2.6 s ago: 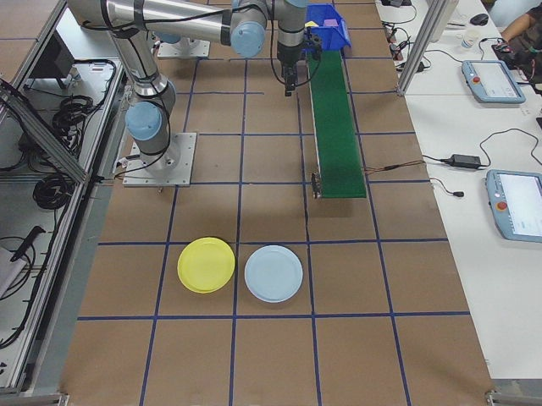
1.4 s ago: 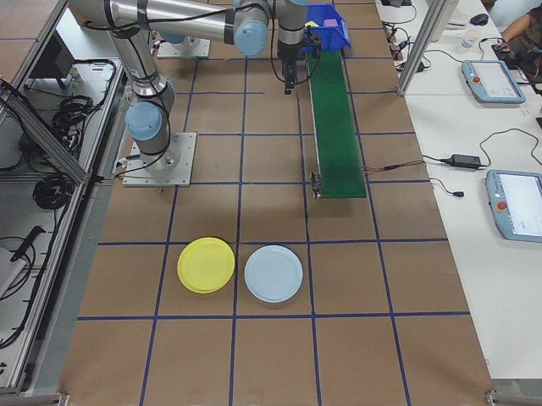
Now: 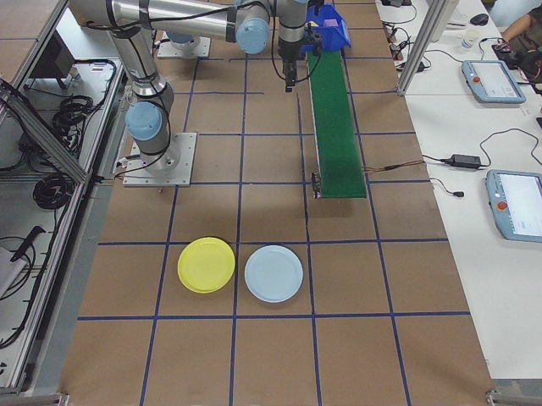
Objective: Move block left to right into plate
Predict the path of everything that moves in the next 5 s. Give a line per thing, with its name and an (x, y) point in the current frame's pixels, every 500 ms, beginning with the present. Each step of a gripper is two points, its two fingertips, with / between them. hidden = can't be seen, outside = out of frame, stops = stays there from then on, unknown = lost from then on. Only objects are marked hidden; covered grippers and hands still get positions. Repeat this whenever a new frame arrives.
yellow block: hidden hidden hidden hidden hidden (319, 14) (321, 31) (323, 49) (324, 58) (325, 62) (326, 67)
right gripper: (316, 15)/(317, 10) (315, 19)/(316, 14) (314, 23)/(315, 18) (313, 27)/(314, 22) (315, 21)/(316, 16) (318, 17)/(318, 10) (320, 32)/(320, 25) (323, 46)/(323, 40) (325, 43)/(325, 37) (325, 27)/(325, 21) (322, 19)/(322, 13)

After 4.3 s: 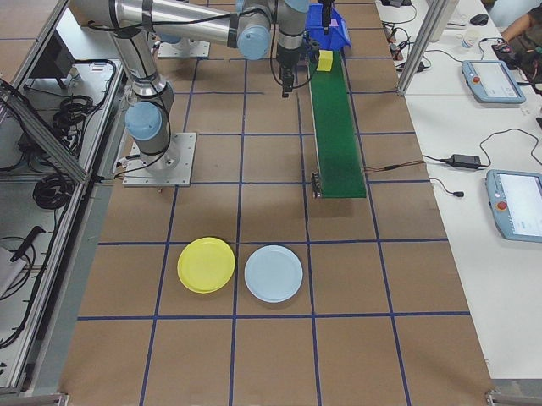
yellow block: (324, 60) (325, 65) (326, 70) (327, 75) (328, 81) (329, 86) (329, 92) (330, 96) (331, 101) (332, 106) (333, 113)
left gripper: (285, 97)/(288, 91) (285, 98)/(287, 92) (284, 99)/(287, 93) (283, 99)/(287, 93) (283, 100)/(286, 94) (294, 100)/(296, 94) (306, 100)/(308, 93) (317, 101)/(318, 94) (327, 103)/(328, 95) (334, 108)/(334, 100) (337, 118)/(337, 109)
right gripper: (326, 35)/(326, 28) (323, 19)/(323, 13) (320, 20)/(321, 14) (318, 22)/(319, 17) (315, 24)/(317, 19) (318, 28)/(320, 23) (322, 32)/(323, 27) (321, 32)/(323, 27) (320, 31)/(322, 26) (319, 35)/(321, 30) (317, 44)/(319, 38)

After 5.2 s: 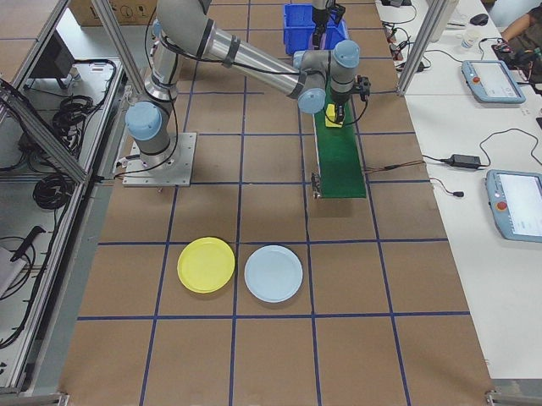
yellow block: (334, 116) (325, 144) (313, 175) (259, 222) (225, 251) (218, 254) (213, 256) (215, 257) stops
purple block: hidden hidden (323, 58) (323, 62) (324, 67) (325, 72) (325, 77) (326, 82) (327, 88) (328, 94) (329, 100)
left gripper: (339, 122)/(339, 113) (331, 151)/(331, 142) (319, 182)/(320, 172) (263, 232)/(264, 222) (225, 263)/(226, 254) (211, 269)/(213, 260) (208, 264)/(210, 256) (242, 226)/(244, 218) (276, 187)/(278, 180) (296, 158)/(299, 151) (302, 139)/(305, 131)
right gripper: (316, 47)/(318, 41) (319, 55)/(320, 48) (320, 60)/(322, 52) (308, 32)/(309, 25) (302, 16)/(302, 10) outside outside outside outside outside outside

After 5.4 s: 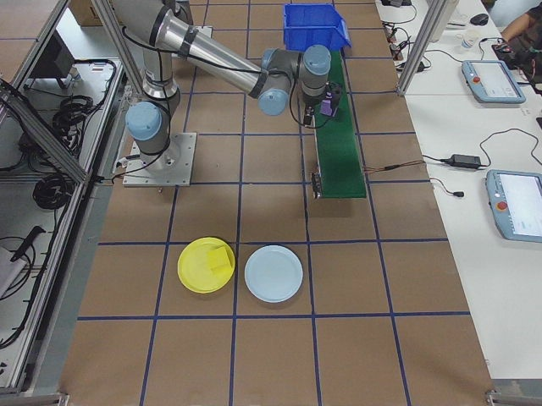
purple block: (329, 105) (331, 110) (332, 115) (332, 119) (333, 126) (330, 144) (322, 171) (294, 222) (274, 260) (272, 266) (269, 271)
left gripper: (307, 126)/(309, 118) (320, 128)/(323, 119) (327, 130)/(330, 121) (331, 133)/(334, 124) (334, 138)/(336, 129) (334, 155)/(335, 146) (328, 180)/(328, 171) (303, 233)/(301, 223) (284, 272)/(281, 262) (279, 280)/(276, 270) (276, 287)/(273, 277)

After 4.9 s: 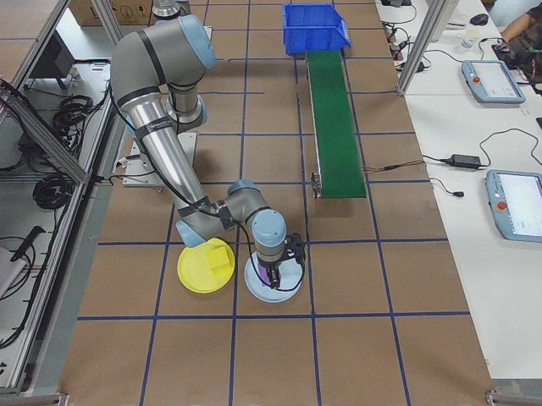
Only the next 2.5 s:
left gripper: (275, 288)/(273, 277) (280, 284)/(277, 273) (295, 226)/(296, 218) (311, 163)/(317, 159) (305, 125)/(310, 120) (299, 88)/(302, 83)

